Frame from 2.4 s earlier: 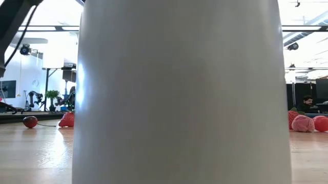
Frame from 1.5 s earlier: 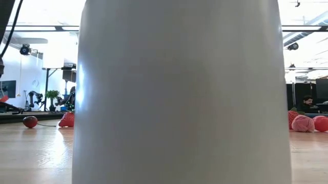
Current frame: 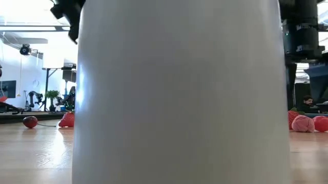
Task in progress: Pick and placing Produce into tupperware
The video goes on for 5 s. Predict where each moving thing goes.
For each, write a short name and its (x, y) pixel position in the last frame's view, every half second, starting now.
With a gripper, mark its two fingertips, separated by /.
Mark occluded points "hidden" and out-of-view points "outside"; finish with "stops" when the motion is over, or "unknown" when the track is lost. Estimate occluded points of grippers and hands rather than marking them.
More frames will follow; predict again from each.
dark red cherry: (30, 122) (30, 122) (30, 122) (30, 122) (30, 122) (30, 122) (30, 122) (30, 122) (30, 122) (37, 121) (45, 120)
left gripper: (97, 74)/(105, 78) (101, 73)/(109, 77) (105, 73)/(113, 77) (105, 73)/(113, 77) (104, 72)/(111, 76) (95, 73)/(103, 76) (86, 83)/(92, 86) (73, 86)/(77, 87) (48, 103)/(52, 101) (30, 117)/(34, 115) (37, 119)/(40, 117)
right gripper: (290, 105)/(316, 105) (287, 112)/(313, 113) (284, 119)/(310, 121) (284, 121)/(306, 123) (276, 111)/(290, 112) (246, 86)/(256, 85) (220, 70)/(231, 67) (207, 62)/(217, 59) (205, 61)/(217, 58) (205, 60)/(218, 56) (205, 59)/(218, 55)

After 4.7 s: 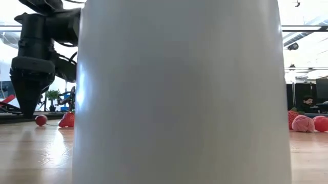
left gripper: (28, 119)/(31, 117) (41, 120)/(45, 117) (43, 115)/(49, 113) (44, 110)/(53, 109) (45, 107)/(59, 105) (39, 112)/(59, 110) (33, 121)/(54, 119) (35, 126)/(53, 124) (40, 126)/(53, 125) (72, 98)/(83, 98) (106, 67)/(116, 69)
right gripper: (205, 59)/(218, 55) (205, 59)/(218, 55) (205, 59)/(218, 55) (205, 59)/(218, 55) (205, 59)/(218, 55) (208, 59)/(221, 55) (218, 59)/(231, 55) (225, 59)/(238, 55) stops

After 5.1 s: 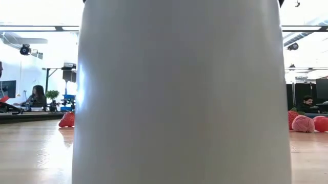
left gripper: (115, 59)/(125, 61) (123, 53)/(131, 57) (130, 48)/(138, 52) (127, 52)/(136, 55) (93, 87)/(102, 88) (80, 106)/(90, 106) (79, 109)/(88, 109) (78, 110)/(88, 110) (78, 110)/(87, 110) (78, 110)/(88, 109) (79, 107)/(88, 107)
right gripper: (225, 59)/(238, 55) (234, 63)/(247, 60) (243, 68)/(255, 65) (250, 75)/(264, 73) (259, 86)/(275, 85) (261, 107)/(279, 107) (259, 115)/(276, 116) (256, 119)/(272, 121) (255, 122)/(268, 124) (252, 117)/(263, 119) (233, 93)/(243, 92)

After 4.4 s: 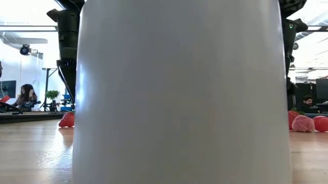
left gripper: (78, 110)/(88, 110) (79, 108)/(88, 108) (80, 105)/(89, 105) (71, 108)/(78, 107) (70, 110)/(78, 110) (72, 115)/(80, 113) (69, 122)/(76, 119) (77, 105)/(83, 104) (100, 54)/(108, 57) (118, 49)/(126, 53) (131, 47)/(139, 52)
right gripper: (256, 122)/(266, 124) (237, 98)/(247, 98) (218, 74)/(228, 71) (207, 62)/(219, 59) (208, 61)/(221, 58) (219, 66)/(231, 62) (232, 72)/(245, 70) (243, 78)/(256, 75) (249, 80)/(262, 78) (254, 81)/(270, 79) (269, 81)/(285, 84)

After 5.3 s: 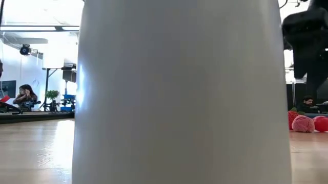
left gripper: (123, 51)/(132, 56) (105, 71)/(114, 75) (97, 77)/(106, 81) (97, 77)/(106, 81) (97, 77)/(106, 81) (96, 80)/(105, 84) (95, 84)/(104, 87) (81, 109)/(92, 110) (88, 111)/(100, 111) (94, 115)/(105, 114) (99, 120)/(109, 119)
right gripper: (298, 78)/(312, 95) (289, 111)/(311, 113) (286, 120)/(306, 123) (285, 121)/(301, 124) (284, 122)/(296, 125) (258, 95)/(269, 96) (231, 69)/(242, 66) (208, 61)/(220, 58) (208, 59)/(221, 56) (218, 56)/(232, 52) (235, 52)/(248, 48)

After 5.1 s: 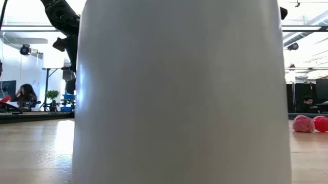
bright red cherry: (321, 124) (321, 124) (321, 124) (321, 124) (321, 124) (321, 124) (321, 124) (320, 124) (320, 124) (323, 124) (314, 104)
left gripper: (100, 121)/(110, 120) (106, 86)/(116, 88) (123, 51)/(131, 55) (132, 49)/(140, 53) (121, 65)/(130, 69) (114, 72)/(123, 76) (112, 74)/(121, 78) (111, 75)/(120, 79) stops
right gripper: (238, 51)/(251, 47) (239, 51)/(252, 47) (241, 53)/(254, 49) (245, 56)/(259, 52) (279, 58)/(292, 59) (314, 95)/(322, 96) (318, 110)/(327, 111) (316, 117)/(327, 119) (313, 124)/(327, 127) (314, 124)/(327, 127) (306, 103)/(317, 105)

